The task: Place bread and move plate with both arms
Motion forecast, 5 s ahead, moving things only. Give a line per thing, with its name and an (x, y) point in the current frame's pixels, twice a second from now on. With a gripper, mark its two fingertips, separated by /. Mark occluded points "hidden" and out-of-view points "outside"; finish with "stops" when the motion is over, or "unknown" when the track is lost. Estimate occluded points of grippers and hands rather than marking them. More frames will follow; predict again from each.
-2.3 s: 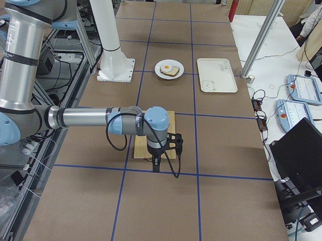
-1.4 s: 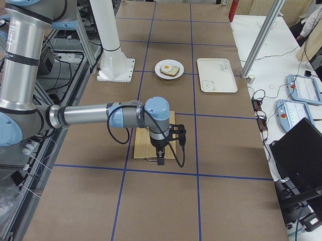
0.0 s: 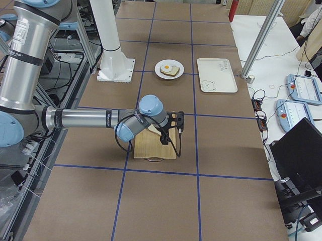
plain bread slice: (158, 128) (158, 128) (158, 128) (158, 128) (158, 128) (158, 128) (159, 127) (161, 120) (163, 112) (170, 94) (176, 71)
robot's right gripper: (170, 125)/(169, 141) (164, 124)/(161, 138) (161, 126)/(158, 137) (159, 128)/(156, 136) (158, 130)/(157, 136) (158, 131)/(157, 136) (158, 133)/(157, 134) (158, 131)/(158, 132) (164, 120)/(164, 121) (175, 98)/(175, 98) (180, 72)/(180, 72)

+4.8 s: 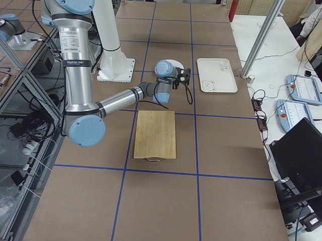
plain bread slice: (177, 79) (174, 61) (173, 60) (172, 65) hidden hidden hidden (172, 67) stops
robot's left gripper: outside outside outside outside outside outside (183, 12)/(180, 13) (177, 35)/(176, 34) (172, 52)/(173, 51) (169, 61)/(171, 59) (170, 63)/(172, 63)
robot's right gripper: (180, 81)/(180, 82) (177, 62)/(177, 63) (174, 61)/(174, 61) (174, 66)/(174, 67) (176, 65)/(175, 72) (189, 75)/(188, 86) (196, 106)/(197, 118) (180, 142)/(183, 158) (166, 154)/(167, 172) stops

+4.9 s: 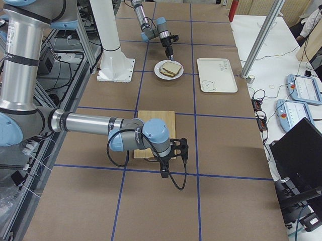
plain bread slice: (172, 67) (172, 67) (172, 68) (172, 68) (172, 69) (172, 69) (183, 68) (200, 67) (217, 66) stops
round white plate: (169, 69) (169, 70) (169, 71) (169, 71) (169, 71) (169, 71) (181, 71) (198, 70) (216, 69) (218, 70) (218, 71)
bread slice with fried egg: (170, 70) (169, 71) (169, 72) (169, 72) (169, 73) (169, 73) (181, 72) (198, 71) (215, 70) (218, 71) (218, 72)
robot's left gripper: (170, 63)/(172, 62) (170, 64)/(171, 63) (170, 65)/(171, 64) (169, 65)/(169, 65) (166, 67)/(167, 66) (166, 66)/(166, 66) (170, 61)/(170, 61) (188, 61)/(188, 60) (207, 65)/(207, 64) (207, 68)/(207, 68) (198, 64)/(202, 63)

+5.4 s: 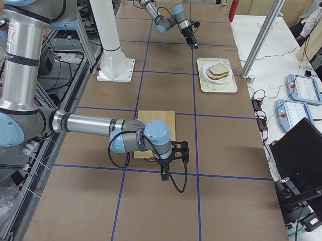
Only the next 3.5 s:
robot's left gripper: (193, 52)/(196, 52) (193, 21)/(192, 24) (192, 0)/(188, 5) outside outside stops

